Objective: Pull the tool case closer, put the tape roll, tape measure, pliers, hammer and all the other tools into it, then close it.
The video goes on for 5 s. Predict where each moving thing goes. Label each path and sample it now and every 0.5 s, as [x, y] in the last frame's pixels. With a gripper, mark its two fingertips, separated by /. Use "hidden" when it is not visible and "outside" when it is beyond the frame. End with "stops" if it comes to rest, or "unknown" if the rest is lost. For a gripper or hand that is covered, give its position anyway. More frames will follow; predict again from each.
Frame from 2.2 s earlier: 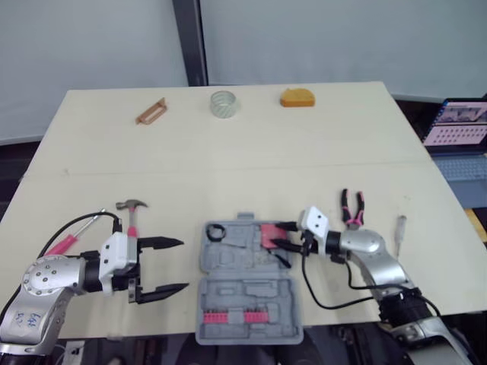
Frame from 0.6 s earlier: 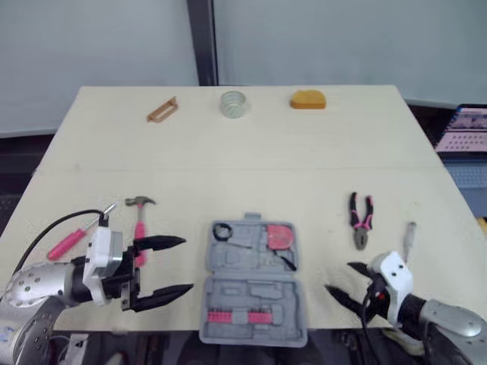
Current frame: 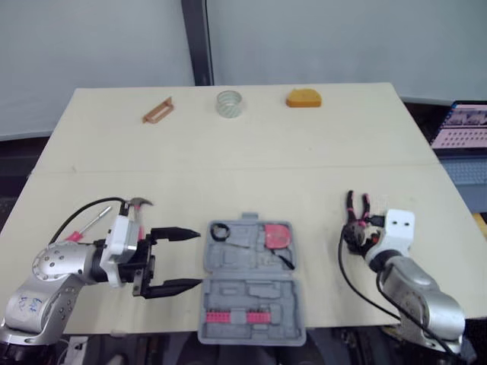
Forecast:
pink and black pliers: [358, 219] [358, 219] [357, 218] [346, 217] [297, 225] [256, 251] [241, 253] [235, 258] stops
left gripper: [201, 235]/[203, 281] [198, 236]/[201, 281] [195, 236]/[198, 282] [190, 235]/[193, 280] [175, 236]/[174, 279] [168, 246]/[167, 289] [159, 247]/[160, 290] [157, 247]/[159, 289] [158, 248]/[160, 290] [163, 243]/[168, 285] [168, 240]/[172, 284]
right gripper: [365, 237]/[345, 238] [363, 236]/[346, 237] [360, 234]/[348, 236] [353, 229]/[347, 231] [318, 227]/[316, 234] [277, 249]/[275, 257] [262, 252]/[260, 259] [256, 255]/[255, 262] [254, 253]/[252, 263] [240, 242]/[235, 264] [234, 247]/[233, 254]

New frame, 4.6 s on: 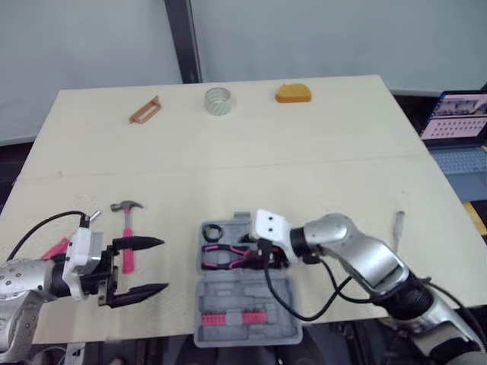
clear tester screwdriver: [399, 232] [398, 234] [398, 234] [396, 236] [395, 237] [398, 237] [402, 238] [406, 242] stops
left gripper: [164, 242]/[169, 284] [169, 240]/[173, 284] [168, 241]/[173, 284] [168, 242]/[173, 285] [168, 242]/[173, 284] [165, 240]/[173, 279] [157, 250]/[168, 286] [145, 273]/[158, 309] [144, 270]/[161, 305] [156, 270]/[168, 292] [180, 270]/[180, 273]
right gripper: [237, 240]/[232, 264] [233, 249]/[233, 252] [234, 248]/[234, 251] [233, 248]/[233, 251] [235, 244]/[235, 247] [262, 238]/[262, 240] [311, 251]/[306, 264] [338, 277]/[324, 312] [341, 273]/[329, 311] [331, 273]/[325, 299] [309, 276]/[309, 278]

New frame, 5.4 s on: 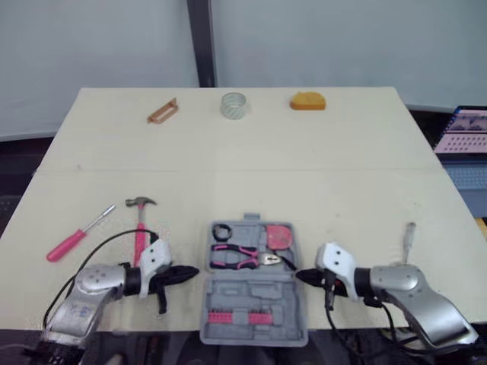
pink and black pliers: [243, 258] [244, 257] [244, 251] [244, 243] [243, 237] [242, 235] stops
grey tool case: [253, 281] [254, 280] [254, 274] [252, 266] [251, 259] [249, 256] stops
left gripper: [199, 269]/[199, 271] [209, 269]/[209, 271] [214, 264]/[214, 266] [215, 256]/[215, 258] [214, 249]/[214, 251] [213, 248]/[213, 250] [210, 246]/[210, 249] [209, 243]/[209, 245] stops
right gripper: [295, 274]/[295, 276] [294, 274]/[294, 276] [292, 268]/[292, 270] [290, 260]/[290, 262] [288, 253]/[288, 255] [289, 248]/[289, 250] stops

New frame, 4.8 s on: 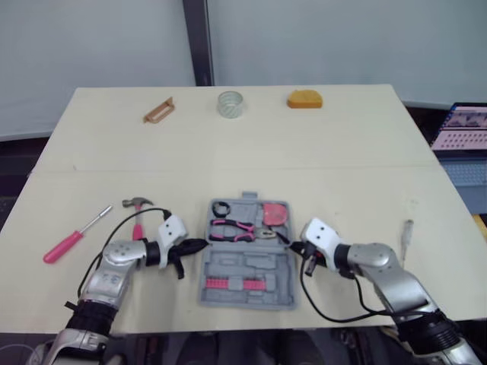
left gripper: [208, 243]/[208, 245] [206, 243]/[206, 246] [181, 260]/[181, 262] [154, 286]/[159, 319] [145, 295]/[152, 341] [147, 293]/[154, 338] [169, 276]/[177, 323] [192, 260]/[193, 309] [197, 256]/[196, 305] stops
right gripper: [288, 245]/[288, 247] [288, 245]/[288, 247] [316, 262]/[316, 264] [330, 291]/[327, 320] [335, 301]/[332, 342] [334, 298]/[332, 341] [341, 275]/[330, 310] [364, 260]/[340, 282] [389, 252]/[362, 262] [415, 246]/[386, 245] [411, 244]/[389, 243]

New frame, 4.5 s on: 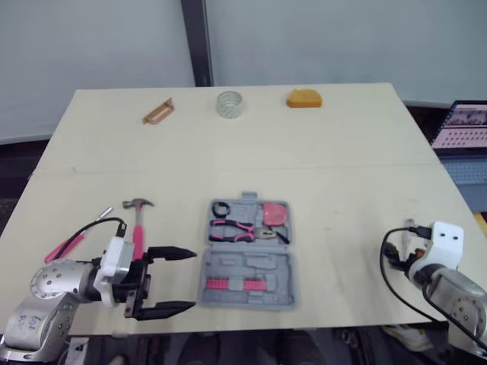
pink and black pliers: [240, 232] [240, 232] [239, 232] [239, 232] [237, 232] [235, 231] [232, 232] [227, 233] stops
grey tool case: [248, 253] [248, 253] [248, 253] [248, 253] [246, 253] [243, 252] [241, 252] [237, 253] stops
clear tester screwdriver: [406, 241] [405, 240] [403, 239] [389, 238] [323, 238] [257, 239] [245, 246] [234, 250] [225, 255] stops
left gripper: [197, 255]/[196, 303] [195, 254]/[195, 303] [193, 253]/[194, 302] [189, 253]/[190, 301] [173, 254]/[175, 299] [158, 255]/[161, 298] [151, 262]/[153, 306] [150, 263]/[151, 306] [150, 262]/[151, 305] [152, 261]/[152, 304] [154, 260]/[155, 304]
right gripper: [415, 246]/[386, 245] [411, 244]/[389, 243] [407, 241]/[393, 241] [391, 239]/[383, 239] [326, 237]/[321, 240] [261, 236]/[259, 241] [248, 243]/[247, 248] [237, 247]/[235, 252] [227, 252]/[225, 257] [224, 254]/[223, 259] [219, 255]/[218, 259]

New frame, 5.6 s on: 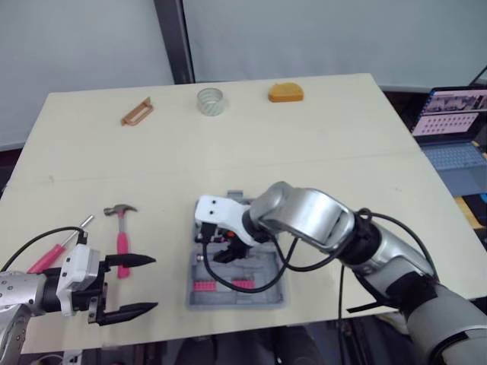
left gripper: [157, 260]/[158, 303] [157, 258]/[160, 301] [158, 258]/[160, 301] [160, 258]/[162, 302] [159, 258]/[161, 302] [157, 259]/[159, 303] [158, 257]/[160, 301] [158, 255]/[161, 299] [159, 255]/[162, 298] [161, 251]/[165, 293] [163, 247]/[168, 287]
right gripper: [214, 255]/[213, 259] [216, 258]/[216, 261] [221, 253]/[221, 255] [224, 250]/[224, 253] [225, 251]/[225, 253] [225, 251]/[225, 253] [225, 251]/[225, 254] [225, 252]/[225, 255] [225, 254]/[225, 257] [226, 254]/[226, 256] [225, 250]/[225, 252]

